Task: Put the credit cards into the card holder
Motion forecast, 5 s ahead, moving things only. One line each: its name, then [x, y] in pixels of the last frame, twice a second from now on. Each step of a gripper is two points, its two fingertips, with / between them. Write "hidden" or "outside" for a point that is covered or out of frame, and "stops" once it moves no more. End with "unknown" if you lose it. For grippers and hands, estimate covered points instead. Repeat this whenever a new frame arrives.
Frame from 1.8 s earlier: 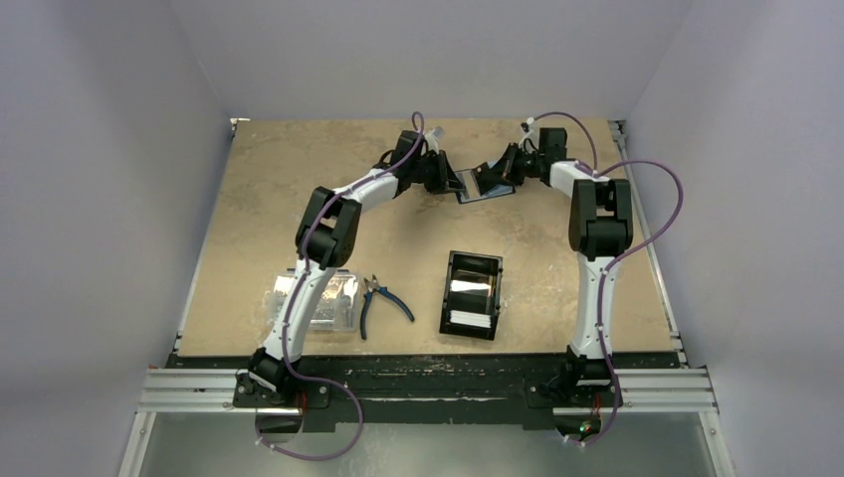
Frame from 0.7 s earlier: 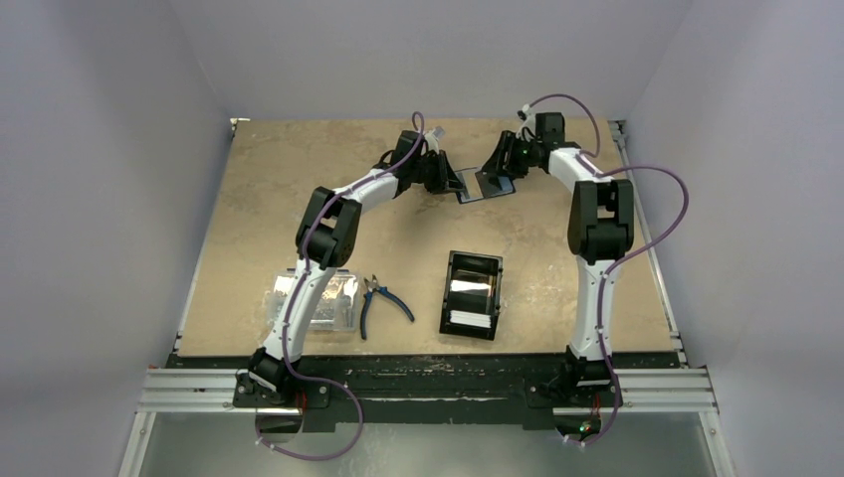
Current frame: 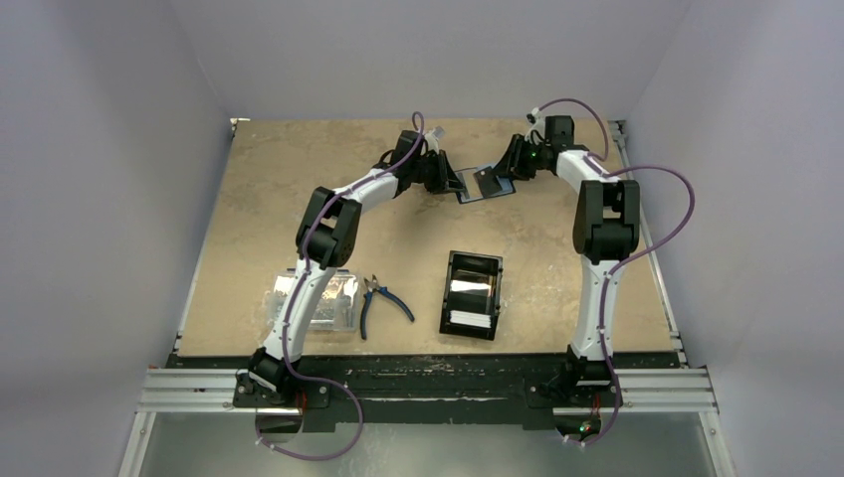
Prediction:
robot's right gripper: [493, 173]/[500, 175] [494, 178]/[494, 178] [494, 177]/[494, 177] [492, 172]/[492, 172] [492, 175]/[492, 175] [496, 179]/[496, 179] [493, 177]/[493, 177] [492, 177]/[492, 177] [482, 181]/[482, 181] stops

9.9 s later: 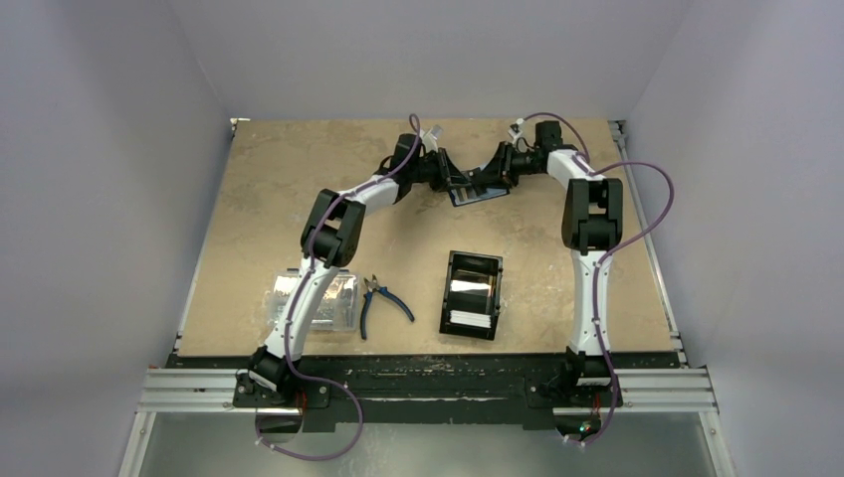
robot's left gripper: [468, 185]/[469, 184] [469, 188]/[470, 187] [462, 188]/[469, 184] [437, 184]/[443, 181] [452, 184]/[453, 183] [464, 181]/[464, 179] [464, 183]/[465, 181] [446, 186]/[450, 183] [453, 195]/[457, 193] stops
robot's right gripper: [475, 181]/[479, 185] [476, 177]/[488, 184] [475, 177]/[490, 183] [471, 180]/[489, 182] [467, 183]/[486, 181] [472, 178]/[485, 184] [469, 181]/[480, 189] [471, 179]/[483, 189] [474, 179]/[491, 185] [472, 179]/[493, 180] [476, 173]/[497, 173]

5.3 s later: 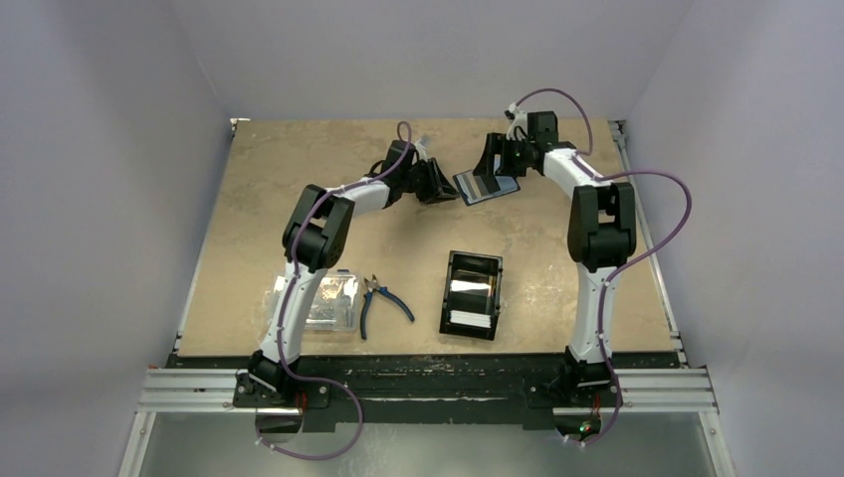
black credit card: [489, 182] [489, 182] [476, 186] [473, 186] [471, 186] [469, 186] [467, 183] hidden [467, 183] stops
robot's left gripper: [453, 197]/[458, 194] [455, 194]/[459, 192] [457, 192]/[460, 190] [454, 191]/[458, 189] [454, 191]/[458, 189] [453, 189]/[457, 187] [436, 183]/[443, 179] [411, 171]/[425, 168] [413, 184]/[426, 182] stops
robot's right gripper: [476, 172]/[497, 173] [480, 174]/[500, 176] [461, 181]/[479, 182] [461, 183]/[480, 186] [466, 174]/[487, 177] [458, 173]/[474, 178] [472, 153]/[495, 157] [446, 230]/[472, 214] [460, 300]/[470, 267] [461, 329]/[460, 298] [463, 338]/[459, 312]

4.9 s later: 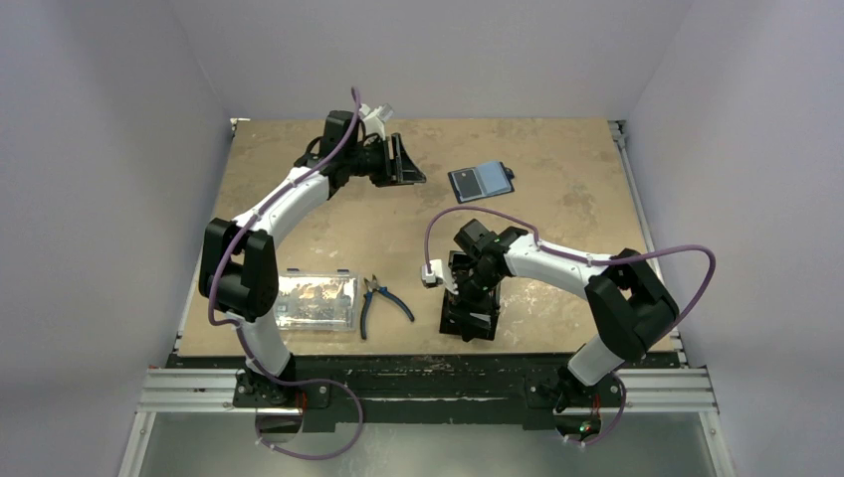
black tray of cards: [471, 295] [471, 295] [471, 296] [471, 299] [471, 302] [471, 304] stops
robot's right gripper: [463, 338]/[459, 311] [463, 333]/[458, 311] [462, 331]/[459, 313] [465, 345]/[460, 318] [466, 342]/[461, 319] [470, 349]/[464, 321] [468, 343]/[462, 323] [465, 333]/[463, 328] [464, 334]/[464, 334] [464, 323]/[465, 305] [467, 308]/[471, 285]

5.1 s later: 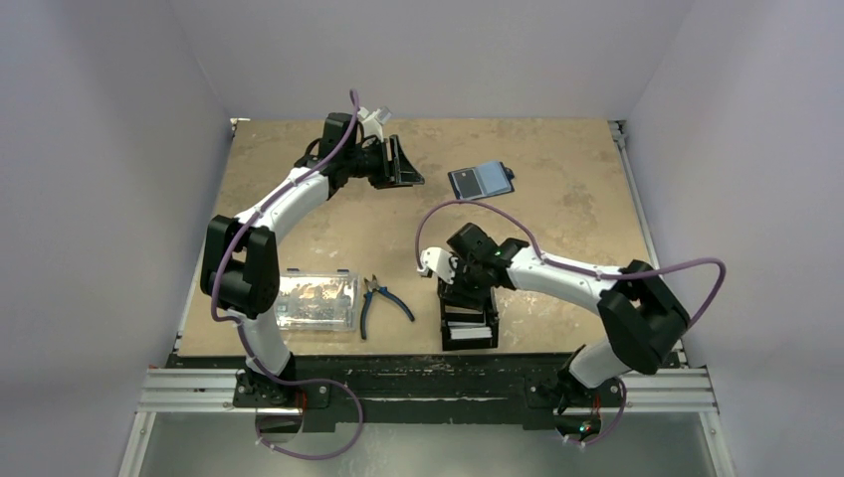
black tray of cards: [468, 307] [463, 296] [459, 285] [455, 276] [454, 276] [452, 282] [451, 290] stops
black credit card: hidden hidden hidden hidden hidden hidden hidden [455, 285] [460, 278] [465, 273] [461, 263]
robot's left gripper: [411, 182]/[422, 179] [409, 181]/[420, 178] [407, 180]/[418, 177] [407, 180]/[418, 177] [408, 180]/[419, 176] [408, 180]/[419, 176] [408, 179]/[419, 176] [408, 180]/[419, 176] [406, 181]/[418, 178] [416, 225]/[428, 227] [425, 242]/[439, 244]
robot's right gripper: [466, 302]/[471, 281] [453, 267]/[467, 249] [458, 280]/[474, 254] [438, 307]/[451, 283] [433, 309]/[442, 287] [433, 304]/[438, 294] [436, 298]/[437, 296] [447, 280]/[447, 280] [466, 266]/[466, 266] [470, 259]/[470, 259] [462, 243]/[462, 243]

